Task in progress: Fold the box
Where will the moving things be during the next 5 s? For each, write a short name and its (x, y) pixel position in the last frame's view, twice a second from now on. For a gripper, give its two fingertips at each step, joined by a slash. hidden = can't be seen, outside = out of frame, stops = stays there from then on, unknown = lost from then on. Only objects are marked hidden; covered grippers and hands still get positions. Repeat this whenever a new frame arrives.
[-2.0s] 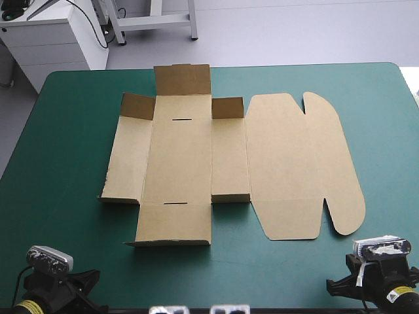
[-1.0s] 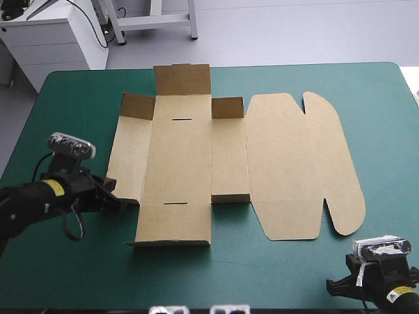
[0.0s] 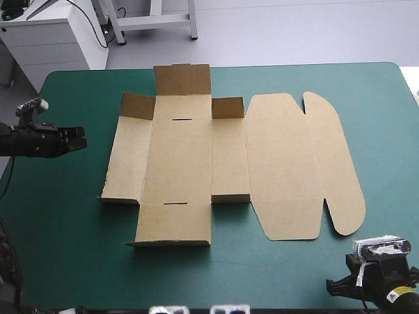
brown cardboard box: (236, 162) (236, 162) (236, 162) (236, 162) (240, 162) (229, 167) (226, 165) (237, 200) (251, 207) (254, 208) (255, 209)
left gripper: (84, 131)/(86, 144) (83, 139)/(86, 153) (102, 161)/(88, 171) (122, 164)/(108, 173) (147, 162)/(134, 167) (134, 162)/(130, 164) (133, 115)/(130, 114) (193, 118)/(193, 116) (223, 120)/(223, 117) (239, 126)/(239, 122) (243, 128)/(243, 125)
right gripper: (347, 259)/(350, 255) (347, 259)/(350, 255) (347, 259)/(350, 255) (347, 259)/(350, 255) (347, 259)/(350, 255) (347, 259)/(350, 255) (347, 259)/(350, 255) (347, 258)/(350, 254) (349, 253)/(352, 249) (359, 219)/(363, 215) (366, 150)/(369, 146)

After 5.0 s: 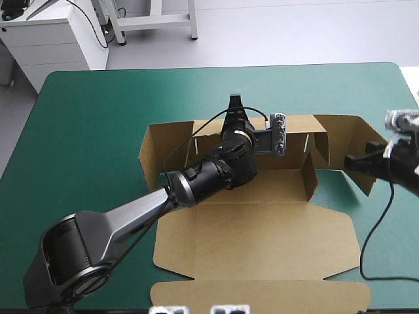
right gripper: (366, 148)/(369, 143) (358, 96)/(360, 93) (336, 110)/(338, 107) (335, 125)/(337, 122) (323, 147)/(325, 143) (323, 157)/(324, 153) (325, 165)/(326, 160) (327, 170)/(329, 165) (330, 129)/(332, 125) (313, 154)/(315, 149) (294, 173)/(294, 167)

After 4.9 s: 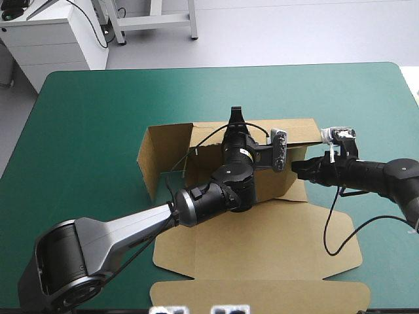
right gripper: (292, 169)/(293, 164) (298, 183)/(299, 178) (304, 198)/(305, 192) (329, 161)/(331, 155) (331, 138)/(334, 134) (324, 147)/(327, 142) (317, 163)/(321, 156) (311, 173)/(315, 165) (305, 170)/(313, 163) (300, 168)/(311, 161) (307, 161)/(317, 156)

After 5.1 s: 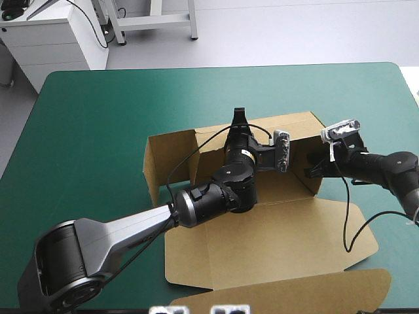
brown cardboard box: (259, 213) (265, 213) (270, 214) (272, 213) (269, 214) (258, 215) (238, 213) (228, 214) (227, 215) (229, 215) (232, 215)
left gripper: (246, 132)/(246, 129) (254, 146)/(251, 129) (261, 160)/(255, 129) (256, 170)/(242, 130) (210, 152)/(180, 115) (151, 136)/(119, 109) (98, 136)/(78, 121) (81, 143)/(66, 133) (86, 148)/(69, 138) (86, 147)/(71, 137) (85, 144)/(74, 136)
right gripper: (308, 160)/(318, 155) (310, 160)/(318, 155) (312, 159)/(318, 156) (313, 158)/(318, 155) (311, 159)/(316, 157) (302, 161)/(307, 158) (286, 160)/(291, 158) (269, 151)/(276, 149) (265, 123)/(280, 121) (266, 120)/(284, 118) (265, 142)/(279, 138)

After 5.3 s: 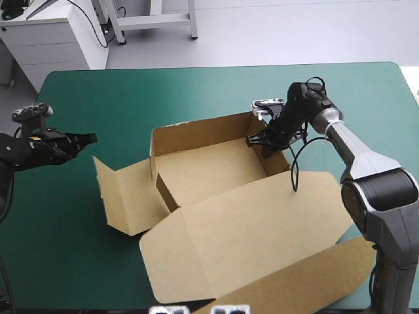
brown cardboard box: (235, 215) (223, 189) (220, 165) (213, 161) (208, 162) (197, 177) (199, 179) (198, 186) (201, 183) (202, 188) (204, 198)
left gripper: (85, 143)/(76, 135) (60, 133)/(57, 130) (94, 128)/(93, 123) (111, 114)/(110, 110) (118, 111)/(117, 108) (120, 117)/(119, 113) (132, 124)/(131, 119) (138, 137)/(137, 132) (149, 133)/(148, 128) (144, 137)/(142, 133) (142, 142)/(140, 140)
right gripper: (264, 156)/(276, 152) (270, 131)/(276, 130) (281, 105)/(287, 104) (272, 100)/(278, 99) (263, 100)/(268, 100) (249, 109)/(254, 107) (247, 111)/(253, 110) (242, 119)/(247, 117) (248, 122)/(253, 120) (250, 127)/(255, 125) (254, 134)/(259, 133)

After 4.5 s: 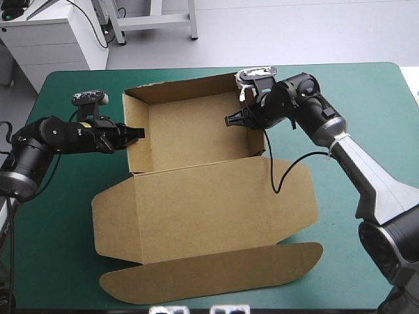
brown cardboard box: (202, 188) (204, 199) (206, 208) (206, 214) (205, 216) stops
left gripper: (143, 137)/(141, 133) (143, 143)/(140, 140) (152, 150)/(147, 149) (157, 156)/(152, 155) (158, 158)/(153, 157) (164, 157)/(149, 155) (167, 141)/(143, 138) (146, 110)/(124, 110) (128, 130)/(106, 129) (118, 184)/(96, 180) (109, 238)/(86, 230)
right gripper: (250, 127)/(255, 126) (254, 135)/(260, 134) (260, 150)/(265, 150) (261, 161)/(266, 161) (260, 166)/(265, 166) (255, 165)/(269, 164) (251, 148)/(272, 146) (259, 130)/(282, 128) (262, 130)/(285, 128) (257, 138)/(279, 137) (252, 146)/(273, 146)

